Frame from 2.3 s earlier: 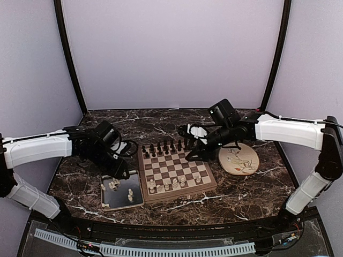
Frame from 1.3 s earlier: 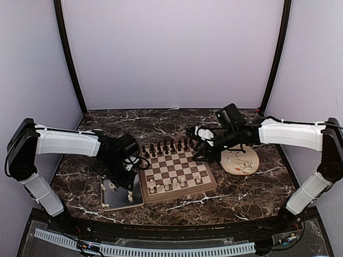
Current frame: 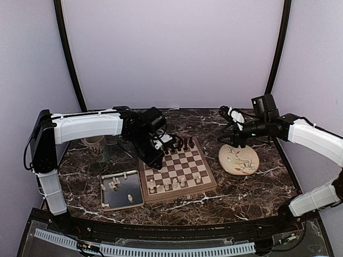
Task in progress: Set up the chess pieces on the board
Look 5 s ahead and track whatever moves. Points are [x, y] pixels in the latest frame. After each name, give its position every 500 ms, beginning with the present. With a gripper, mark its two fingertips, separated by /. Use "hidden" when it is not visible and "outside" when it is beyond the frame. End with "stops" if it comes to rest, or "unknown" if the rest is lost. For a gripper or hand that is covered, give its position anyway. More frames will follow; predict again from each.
white pawn: [159, 169] [159, 174] [160, 179] [160, 182] stops
white pawn: [130, 198] [130, 198] [130, 198] [130, 198] [130, 198] [130, 198] [130, 198] [131, 196] [132, 190] hidden [163, 174]
robot's left gripper: [159, 167]/[160, 168] [161, 177]/[162, 179] [160, 179]/[161, 181] [159, 179]/[162, 182] [160, 173]/[165, 178] [129, 175]/[135, 180] [128, 190]/[134, 195] [127, 195]/[131, 198] [130, 191]/[132, 192] [155, 165]/[157, 167] [164, 172]/[166, 174]

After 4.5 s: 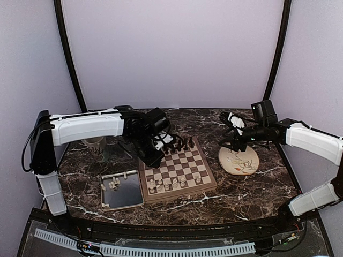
white pawn: hidden [163, 174] [166, 179] stops
white pawn: [111, 185] [111, 185] [111, 185] [111, 185] [111, 185] [111, 185] [111, 185] [111, 185] [111, 185] [113, 187] [123, 181]
robot's left gripper: [156, 166]/[158, 167] [165, 173]/[166, 174] [166, 177]/[167, 179] [166, 179]/[167, 180] [165, 179]/[168, 182] [162, 168]/[166, 174] [112, 170]/[118, 174] [108, 179]/[114, 181] [109, 183]/[113, 185] [112, 185]/[114, 186] [122, 180]/[124, 181]

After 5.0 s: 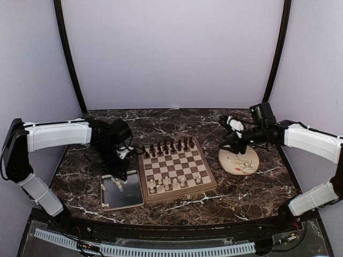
white pawn: [124, 181] [143, 178] [161, 175] [173, 175] [174, 178] stops
robot's left gripper: [124, 179]/[126, 180] [158, 166]/[159, 167] [169, 168]/[171, 170] [171, 174]/[173, 175] [173, 176]/[175, 177] [172, 176]/[175, 180] [172, 170]/[177, 176] [119, 157]/[127, 160] [106, 169]/[114, 170] [111, 176]/[118, 175] [117, 177]/[123, 176]
robot's right gripper: [220, 147]/[223, 138] [220, 147]/[223, 138] [220, 147]/[223, 138] [220, 147]/[223, 138] [220, 147]/[223, 138] [220, 147]/[223, 138] [220, 147]/[223, 138] [220, 147]/[223, 138] [202, 148]/[204, 139] [187, 165]/[188, 155] [188, 167]/[189, 157]

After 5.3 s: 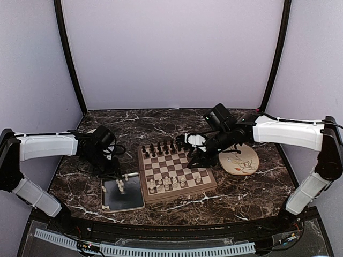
white bishop: [121, 183] [121, 185] [123, 186] [128, 178] [140, 166] [151, 161] [154, 161] [155, 162] [156, 161] [160, 159] [165, 157]
robot's left gripper: [113, 178]/[121, 177] [119, 186]/[126, 185] [123, 185]/[126, 185] [128, 173]/[131, 173] [142, 168]/[143, 170] [155, 165]/[157, 166] [156, 165]/[158, 167] [157, 166]/[158, 168] [157, 166]/[159, 168] [160, 162]/[161, 164] [163, 161]/[165, 163]
robot's right gripper: [188, 167]/[188, 157] [188, 169]/[188, 159] [188, 170]/[188, 159] [184, 167]/[184, 157] [165, 151]/[166, 144] [156, 153]/[157, 151] [154, 157]/[155, 155] [155, 159]/[155, 157] [155, 161]/[156, 160] [159, 154]/[159, 154] [163, 154]/[163, 154]

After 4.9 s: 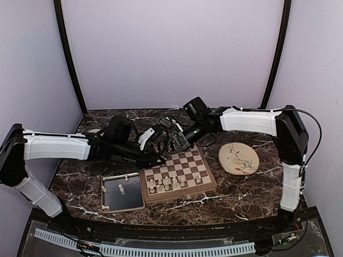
white bishop: [163, 157] [173, 153] [182, 147] [190, 138] [190, 157] [191, 175] [191, 180] stops
white pawn: hidden hidden [191, 167] [195, 160] hidden hidden hidden hidden hidden hidden hidden
robot's left gripper: [163, 161]/[164, 163] [162, 172]/[166, 175] [160, 170]/[164, 173] [161, 152]/[166, 156] [147, 124]/[154, 128] [143, 124]/[150, 128] stops
robot's right gripper: [162, 154]/[162, 154] [172, 152]/[172, 152] [177, 150]/[178, 150] [192, 135]/[193, 134] [189, 154]/[189, 152] [190, 174]/[190, 171] [190, 180]/[190, 177] [190, 181]/[190, 178] [189, 180]/[189, 173] [190, 174]/[190, 165] [189, 185]/[189, 176]

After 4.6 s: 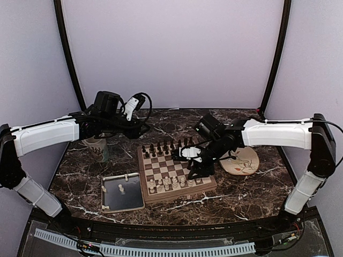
white pawn: hidden hidden hidden hidden hidden hidden [196, 158] [196, 158] [195, 158] [195, 158] [197, 148]
robot's left gripper: [143, 124]/[150, 128] [143, 124]/[150, 129] [143, 126]/[150, 130] [143, 126]/[150, 130] [144, 126]/[150, 130] [144, 126]/[151, 130] [144, 126]/[151, 131] [145, 129]/[152, 133] [146, 129]/[152, 133] [146, 129]/[153, 134] [155, 134]/[161, 137]
robot's right gripper: [189, 179]/[189, 169] [189, 184]/[189, 177] [190, 182]/[190, 179] [190, 181]/[190, 178] [191, 183]/[191, 178] [194, 166]/[194, 159] [200, 159]/[201, 152] [199, 161]/[199, 153] [196, 160]/[196, 154] [197, 161]/[197, 157] [198, 152]/[199, 150]

